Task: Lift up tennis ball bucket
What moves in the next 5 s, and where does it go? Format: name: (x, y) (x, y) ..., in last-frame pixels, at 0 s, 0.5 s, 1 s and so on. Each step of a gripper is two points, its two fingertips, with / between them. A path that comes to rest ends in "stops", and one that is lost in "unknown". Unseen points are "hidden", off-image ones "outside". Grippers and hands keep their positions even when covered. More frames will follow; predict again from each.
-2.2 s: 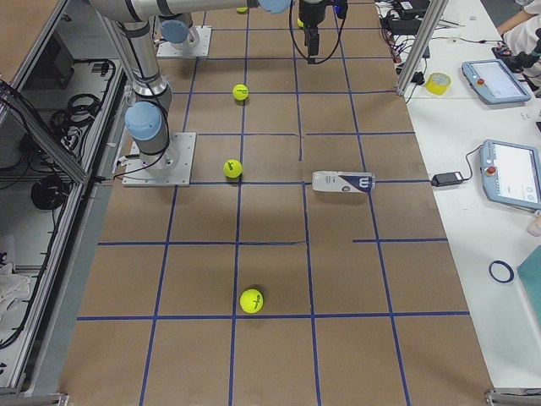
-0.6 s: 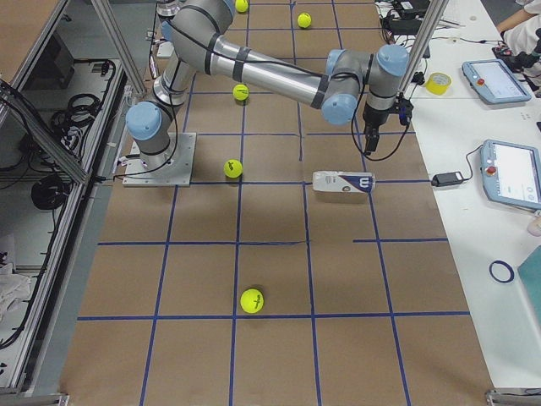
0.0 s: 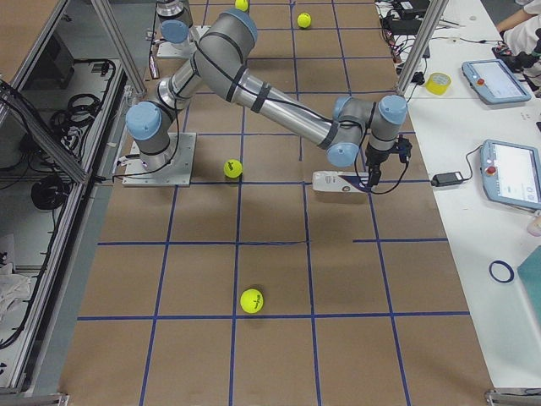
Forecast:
white and blue tennis ball can: (343, 182) (343, 182) (343, 180) (335, 152) (327, 124) (320, 98) (317, 87) (315, 80) (312, 82) stops
robot's right gripper: (368, 165)/(369, 185) (367, 173)/(368, 193) (366, 173)/(366, 192) (363, 166)/(364, 181) (353, 117)/(360, 130) (327, 83)/(339, 90) (315, 63)/(331, 65) (304, 62)/(319, 60) (302, 63)/(317, 63) (304, 57)/(324, 57) (324, 44)/(346, 47)

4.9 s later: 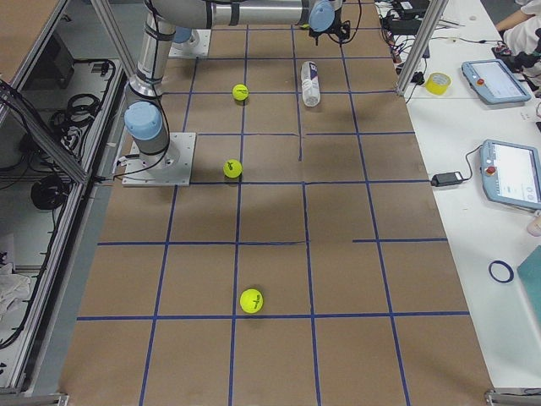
white and blue tennis ball can: (310, 83) (310, 83) (310, 83) (310, 83) (310, 83) (310, 83) (310, 84) (313, 79) (324, 63) (334, 48) (332, 47)
robot's left gripper: outside outside (307, 11)/(310, 13) (309, 35)/(314, 34) (309, 54)/(313, 53) (306, 65)/(310, 63) (304, 68)/(308, 67) (308, 67)/(310, 67) (330, 45)/(331, 45) (340, 29)/(341, 29) (333, 33)/(333, 34)
robot's right gripper: (319, 44)/(340, 46) (327, 44)/(349, 51) (316, 41)/(336, 53) (319, 41)/(332, 58) (313, 42)/(318, 60) stops

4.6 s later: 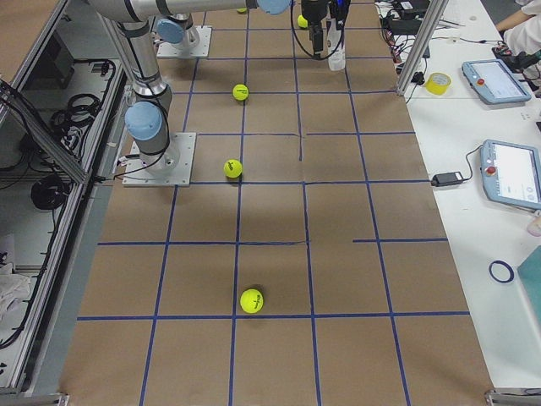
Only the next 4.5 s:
white and blue tennis ball can: (336, 45) (331, 47) (326, 49) stops
robot's left gripper: (339, 29)/(340, 29) (333, 34)/(333, 35) (327, 39)/(327, 39) (326, 35)/(324, 42) (327, 15)/(325, 25) outside outside outside outside outside

